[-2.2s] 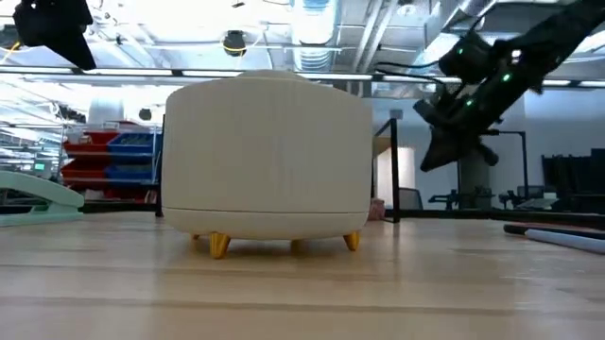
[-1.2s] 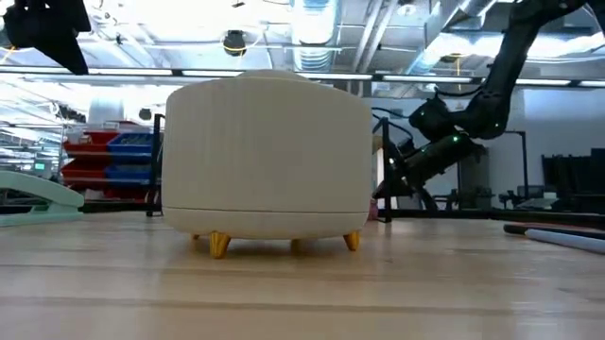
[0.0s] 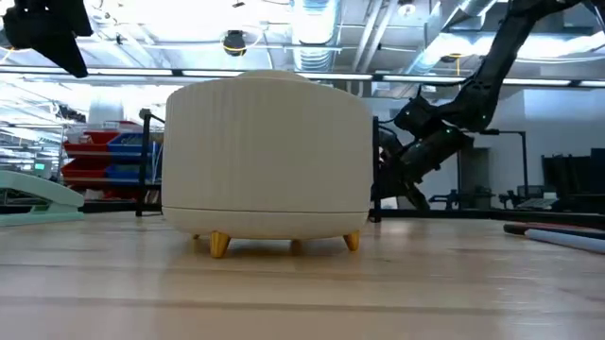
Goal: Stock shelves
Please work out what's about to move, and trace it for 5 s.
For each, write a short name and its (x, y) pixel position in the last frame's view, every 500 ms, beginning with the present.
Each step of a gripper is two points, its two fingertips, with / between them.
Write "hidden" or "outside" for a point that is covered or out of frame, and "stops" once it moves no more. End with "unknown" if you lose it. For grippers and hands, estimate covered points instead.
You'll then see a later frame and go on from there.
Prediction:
wooden shelf with black metal frame: (258, 166) (249, 166) (239, 166) (229, 166) (229, 166) (229, 166) (235, 164) (270, 156) (283, 156) (286, 163) (297, 169)
left gripper: (84, 76)/(90, 35) (86, 79)/(92, 38) (88, 81)/(95, 41) (88, 81)/(96, 42) (91, 81)/(99, 43) (97, 81)/(106, 45) (99, 81)/(108, 46) (100, 81)/(110, 47) (104, 80)/(116, 48) stops
right gripper: (359, 201)/(370, 199) (351, 203)/(361, 201) (342, 204)/(353, 201) (351, 174)/(362, 172) (362, 120)/(377, 128) (332, 108)/(353, 129) (328, 125)/(346, 139) (352, 128)/(365, 135) (363, 124)/(377, 128) (372, 128)/(384, 129) (387, 136)/(394, 136)

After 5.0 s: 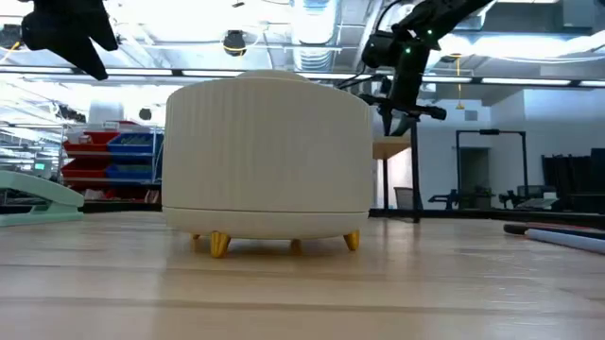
white ribbed container with gold legs: (268, 161) (268, 161) (268, 161) (268, 161) (235, 156) (165, 143) (132, 137) stops
left gripper: (105, 79)/(115, 50) (106, 79)/(114, 50) (101, 80)/(106, 50) (90, 80)/(90, 47) (84, 79)/(82, 45) stops
right gripper: (387, 136)/(394, 136) (382, 102)/(402, 107) (373, 21)/(390, 35) (355, 77)/(377, 91) (335, 193)/(368, 199) (307, 220)/(343, 221) (289, 217)/(342, 218) stops

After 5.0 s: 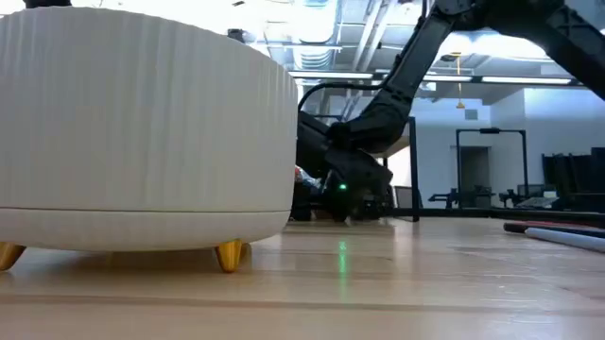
red and white patterned bowl: (327, 210) (327, 210) (327, 210) (329, 209) (329, 208) (329, 208) (331, 208) (350, 207) (422, 114) (538, 64) (520, 131)
right gripper: (291, 218)/(346, 218) (295, 217)/(347, 217) (298, 217)/(348, 217) (307, 215)/(348, 215) (311, 215)/(347, 215) (311, 215)/(347, 215) (313, 216)/(349, 216) (325, 218)/(367, 222) (381, 128)/(426, 146) (495, 77)/(537, 106) (484, 149)/(505, 168)

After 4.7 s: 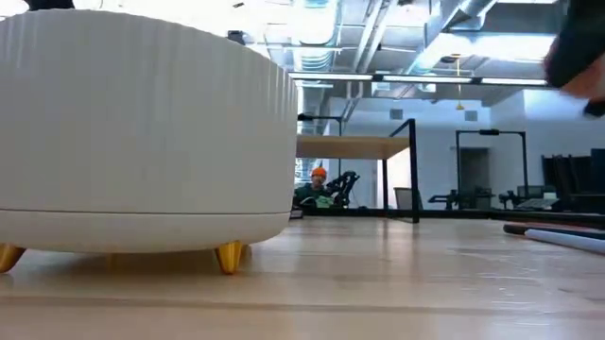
red and white patterned bowl: (588, 72) (475, 170) (493, 205) (511, 220) (494, 218) stops
left gripper: (85, 79)/(83, 45) (85, 79)/(83, 45) (85, 79)/(83, 45) (87, 79)/(85, 45) (85, 79)/(84, 45) (78, 78)/(76, 44) (70, 78)/(68, 44) (66, 78)/(64, 44) stops
right gripper: (548, 83)/(588, 114) (441, 194)/(449, 204) (464, 235)/(493, 247) (455, 214)/(493, 231) (353, 146)/(352, 157) (266, 168)/(295, 178) (251, 181)/(288, 187) (248, 195)/(283, 201) (246, 202)/(278, 210) (239, 185)/(269, 195) (232, 168)/(260, 179)

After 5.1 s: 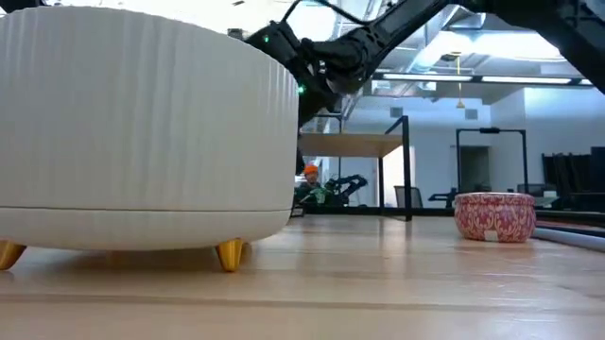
right gripper: (233, 178)/(262, 187) (217, 181)/(242, 191) (217, 161)/(242, 170) (240, 144)/(266, 155) (251, 178)/(281, 187) (251, 204)/(281, 212) (253, 197)/(269, 204) (256, 201)/(273, 208) (267, 205)/(289, 211) (262, 199)/(294, 206) (260, 210)/(286, 215)

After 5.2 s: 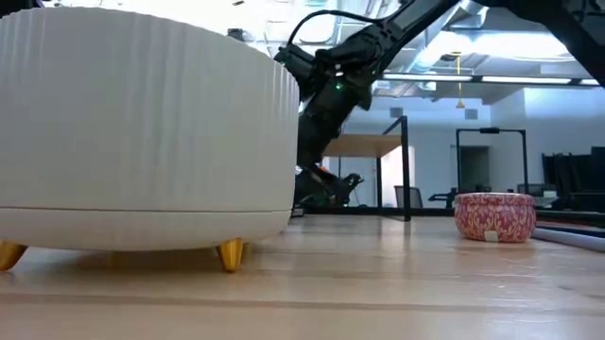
dark flat item with grey stripes: hidden (304, 126) (465, 105) hidden hidden hidden hidden hidden hidden hidden hidden
left gripper: (57, 79)/(55, 45) (57, 79)/(55, 45) (60, 80)/(59, 46) (65, 80)/(63, 46) (70, 80)/(68, 46) (74, 80)/(72, 46) (74, 80)/(72, 46) (56, 80)/(54, 46) stops
right gripper: (259, 216)/(282, 220) (273, 169)/(289, 178) (442, 111)/(463, 131) outside outside outside outside (285, 132)/(311, 144) (265, 158)/(293, 167) (245, 184)/(275, 191) (225, 210)/(257, 215)

